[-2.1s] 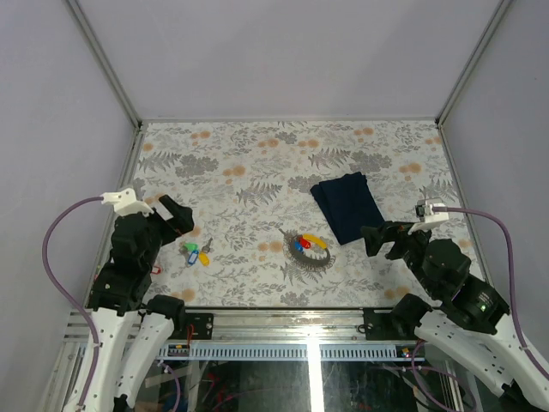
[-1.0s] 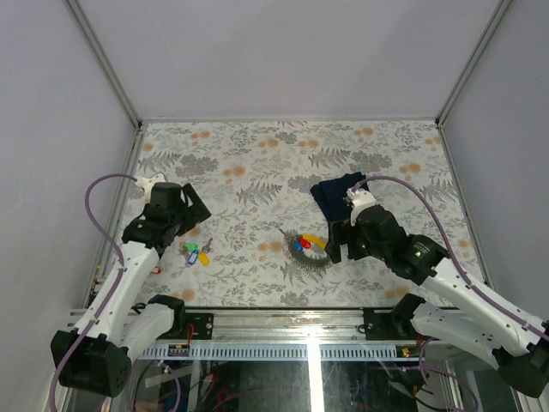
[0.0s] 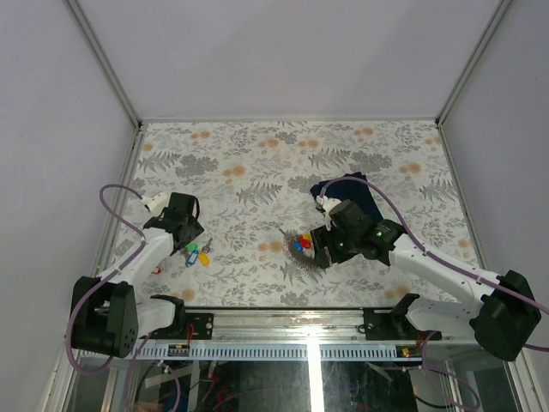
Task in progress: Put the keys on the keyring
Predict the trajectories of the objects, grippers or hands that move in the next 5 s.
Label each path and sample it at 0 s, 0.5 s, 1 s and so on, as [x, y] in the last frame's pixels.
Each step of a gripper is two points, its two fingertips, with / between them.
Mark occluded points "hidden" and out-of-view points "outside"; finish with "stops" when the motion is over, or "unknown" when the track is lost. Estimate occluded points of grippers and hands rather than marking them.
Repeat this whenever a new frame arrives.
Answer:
key with green tag: [188, 248] [188, 249] [188, 250] hidden [278, 238] stops
key with red tag: [154, 270] [154, 270] [154, 270] hidden hidden [154, 270] hidden hidden [162, 263] [171, 260] [171, 260]
key with yellow tag: [205, 253] [205, 253] [205, 253] [213, 253] stops
robot's left gripper: [178, 245]/[194, 233] [182, 245]/[190, 239] [186, 242]/[186, 242] [261, 233]/[262, 233] [249, 227]/[263, 223] [164, 241]/[181, 220] [149, 277]/[158, 250] [153, 274]/[157, 261] [156, 259]/[157, 256] [188, 241]/[188, 241] [200, 225]/[207, 219]

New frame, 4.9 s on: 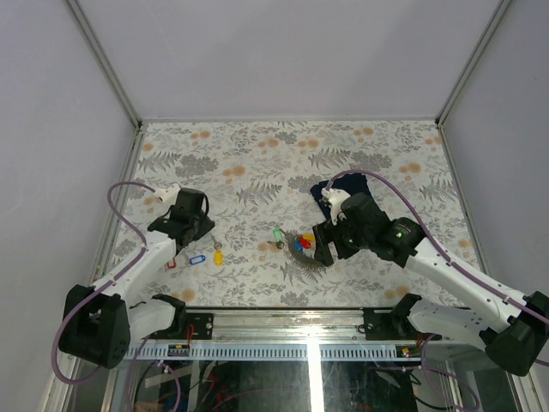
robot's left gripper: [207, 227]/[211, 224] [178, 233]/[197, 214] [157, 255]/[171, 233] [155, 270]/[165, 247] [157, 264]/[167, 242] [167, 261]/[178, 242] [170, 262]/[182, 244] [166, 270]/[174, 253] [169, 273]/[173, 263] [168, 271]/[169, 268] [166, 261]/[166, 261]
robot's right gripper: [315, 256]/[336, 244] [316, 259]/[337, 246] [312, 256]/[335, 245] [306, 256]/[329, 248] [305, 246]/[329, 237] [301, 242]/[325, 232] [298, 241]/[322, 230] stops

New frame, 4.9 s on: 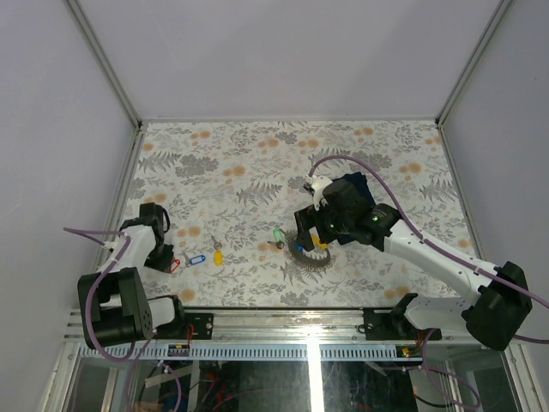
large metal keyring with yellow grip: [308, 251] [308, 251] [308, 251] [308, 251] [308, 251] [308, 251] [308, 251] [307, 249] [306, 243] [309, 238] [312, 232]
key with red tag: [174, 264] [204, 250] [268, 238] [267, 238] [263, 227] [262, 227] [262, 227] [262, 227] [262, 227] hidden hidden
robot's left gripper: [167, 269]/[167, 269] [190, 218]/[190, 218] [268, 231]/[268, 231] [263, 233]/[269, 233] [246, 222]/[260, 221] [234, 214]/[250, 213] [228, 218]/[245, 218] [227, 217]/[244, 217] [238, 216]/[254, 217] [260, 218]/[276, 222] [278, 223]/[294, 233]
robot's right gripper: [297, 242]/[320, 229] [304, 236]/[328, 223] [318, 237]/[345, 226] [324, 246]/[352, 239] [299, 236]/[317, 234] [295, 232]/[306, 234] [292, 235]/[298, 236] [293, 235]/[295, 235] [294, 225]/[294, 225] [301, 222]/[301, 222] [309, 218]/[309, 218]

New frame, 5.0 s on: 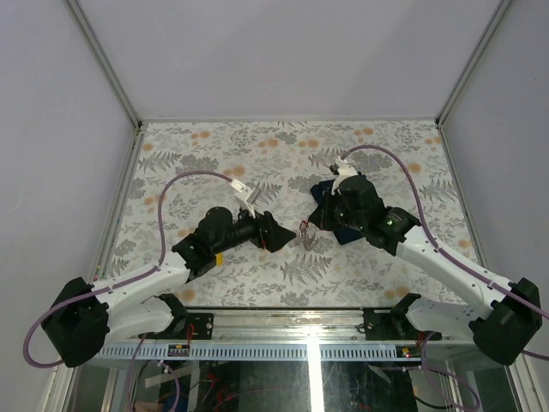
large metal keyring with yellow grip: [312, 232] [311, 219] [310, 207] [311, 206] [313, 204] [313, 201] [314, 197] [308, 202] [299, 208] [301, 228] [282, 256]
robot's left gripper: [281, 224]/[297, 235] [293, 222]/[313, 235] [290, 216]/[310, 227] [307, 214]/[315, 219] [307, 210]/[315, 216] [313, 206]/[317, 211] [313, 205]/[317, 209] [303, 212]/[307, 217] [296, 214]/[300, 218] [290, 225]/[292, 231] [275, 238]/[275, 244]
robot's right gripper: [310, 218]/[310, 218] [313, 205]/[313, 205] [313, 193]/[313, 193] [315, 189]/[315, 189] [315, 187]/[315, 187] [315, 180]/[315, 180] [319, 177]/[319, 177] [331, 176]/[332, 176] [339, 177]/[344, 177] [347, 194]/[357, 188] [340, 225]/[348, 213]

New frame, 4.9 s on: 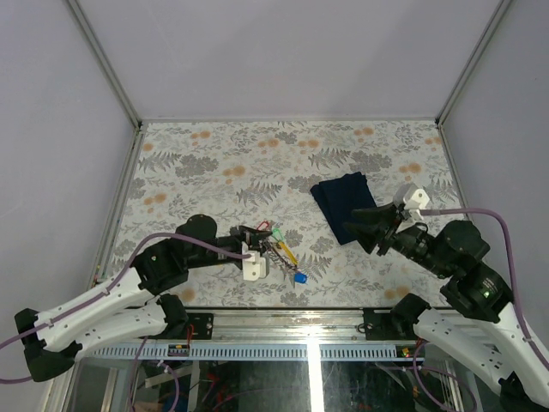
large metal keyring with yellow grip: [282, 256] [282, 256] [281, 257] [281, 257] [279, 255] [278, 253] [278, 252] [278, 253] [280, 251] [288, 239] [286, 207]
robot's left gripper: [275, 238]/[275, 244] [277, 237]/[277, 244] [277, 239]/[277, 246] [277, 238]/[276, 245] [276, 236]/[276, 243] [276, 234]/[276, 241] [276, 234]/[276, 241] [277, 234]/[276, 241] [277, 233]/[277, 240] [279, 222]/[281, 229] [272, 201]/[277, 207]
robot's right gripper: [341, 221]/[350, 210] [329, 246]/[332, 233] [317, 257]/[319, 241] [305, 260]/[305, 245] [290, 274]/[288, 259] [287, 272]/[285, 264] [287, 272]/[286, 264] [287, 270]/[286, 264] [290, 271]/[289, 261] [308, 232]/[313, 220] [323, 206]/[329, 203]

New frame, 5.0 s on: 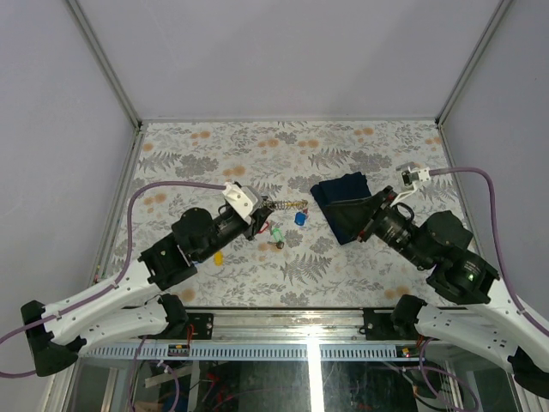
large metal keyring with yellow grip: [286, 205] [279, 191] stops
robot's left gripper: [272, 201]/[277, 206] [265, 193]/[270, 197] stops
robot's right gripper: [323, 205]/[328, 202] [294, 192]/[298, 192] [290, 187]/[295, 187] [288, 187]/[293, 187] [288, 187]/[293, 187] [288, 185]/[294, 186] [287, 184]/[292, 185] stops

